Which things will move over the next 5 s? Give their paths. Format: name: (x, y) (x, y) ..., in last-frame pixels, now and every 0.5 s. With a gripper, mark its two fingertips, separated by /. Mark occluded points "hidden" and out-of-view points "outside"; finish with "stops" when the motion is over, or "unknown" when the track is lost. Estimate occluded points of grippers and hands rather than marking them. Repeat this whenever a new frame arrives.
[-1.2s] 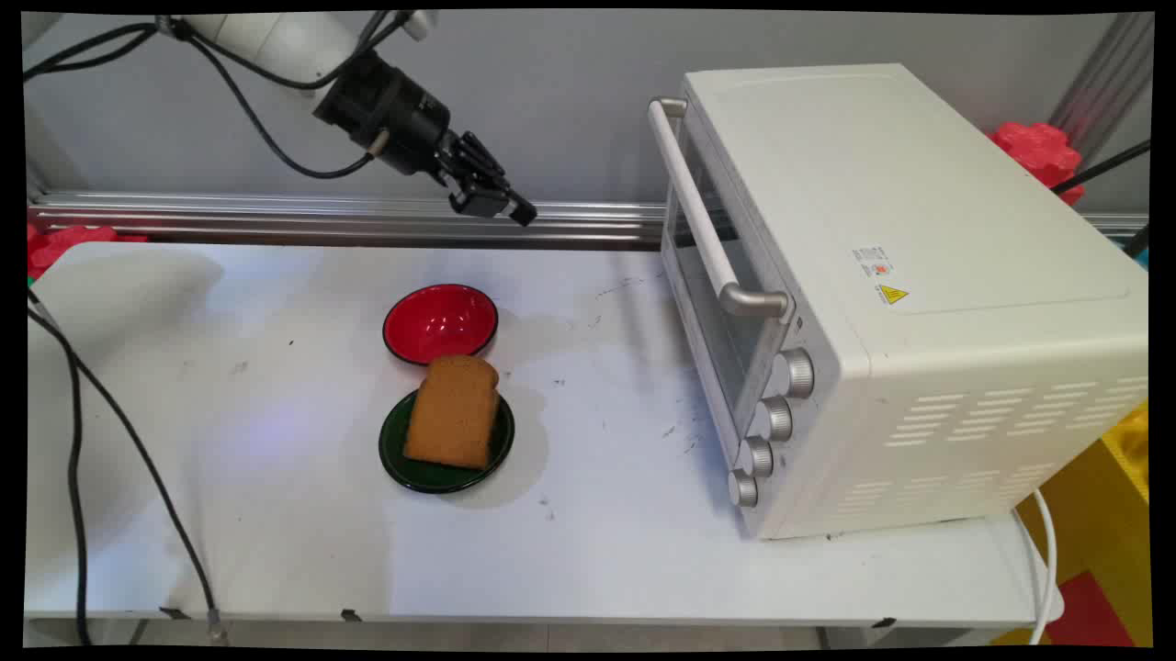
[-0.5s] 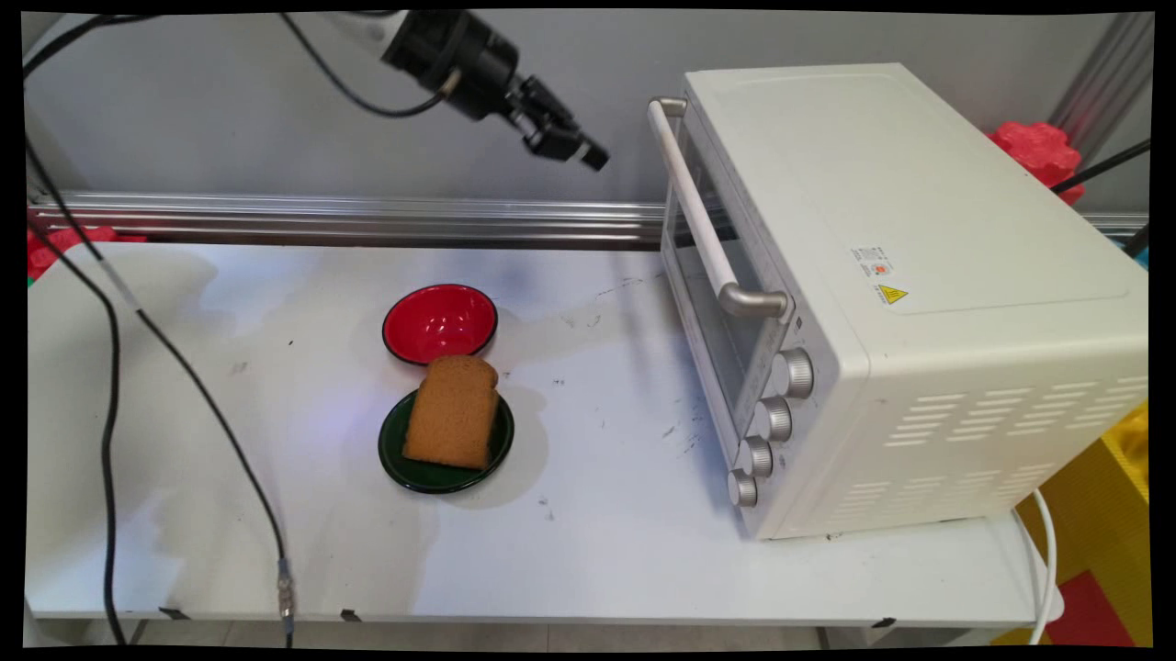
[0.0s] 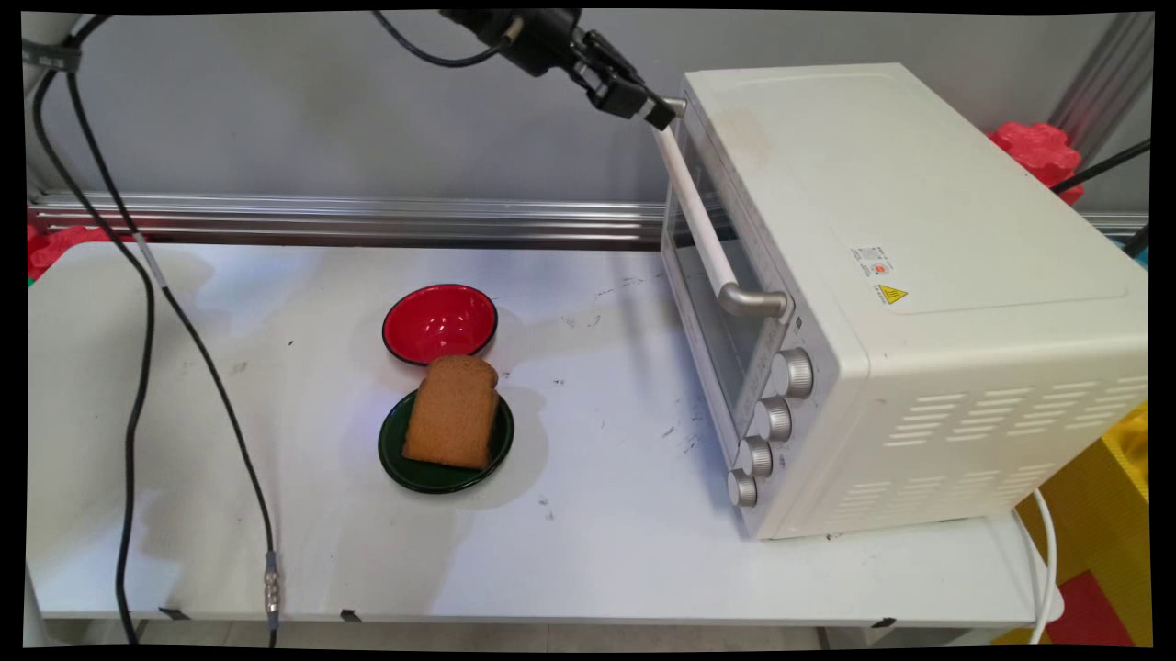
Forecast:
toaster oven glass door: (713, 266) (713, 266) (713, 266) (713, 266) (713, 266) (712, 267) (702, 270) (680, 276) (657, 285) (641, 294) (630, 302)
black robot gripper: (667, 125)/(671, 116) (687, 143)/(691, 133) (697, 163)/(700, 155) (705, 175)/(710, 167) (712, 185)/(717, 178) (710, 196)/(716, 189) (692, 208)/(697, 201) (656, 226)/(661, 219) (619, 247)/(624, 240) (591, 265)/(597, 258) (572, 280)/(576, 272)

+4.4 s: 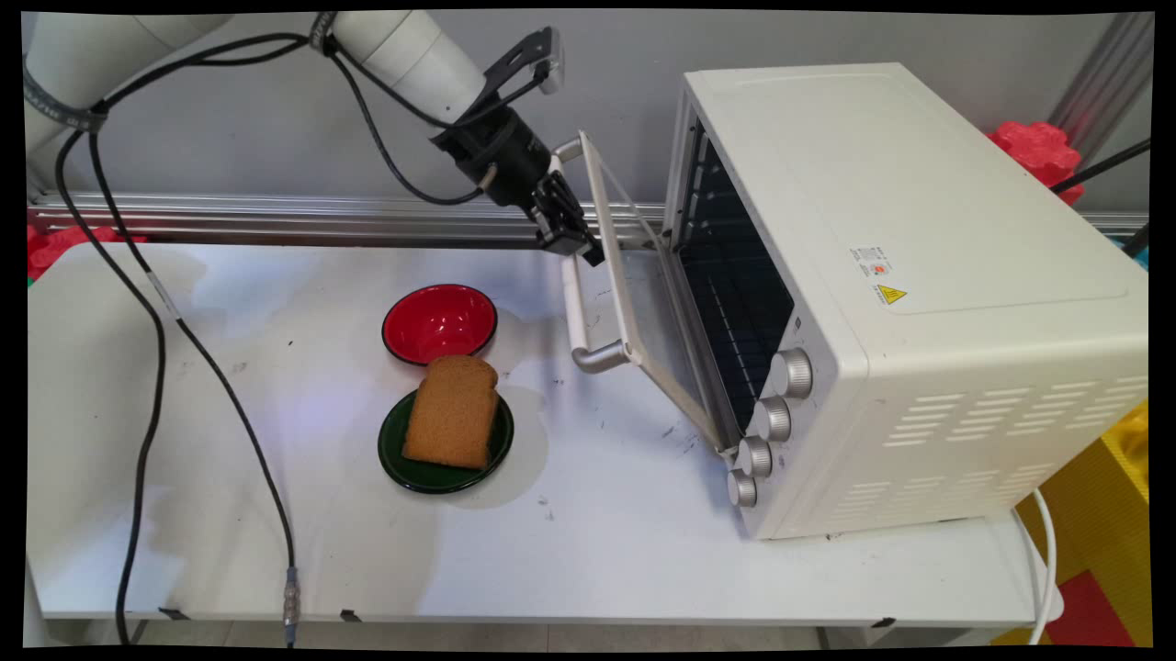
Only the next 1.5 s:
toaster oven glass door: (643, 292) (632, 300) (621, 309) (612, 316)
black robot gripper: (595, 263)/(601, 255) (576, 277)/(580, 269) (556, 291)/(560, 283) (540, 303)/(544, 294)

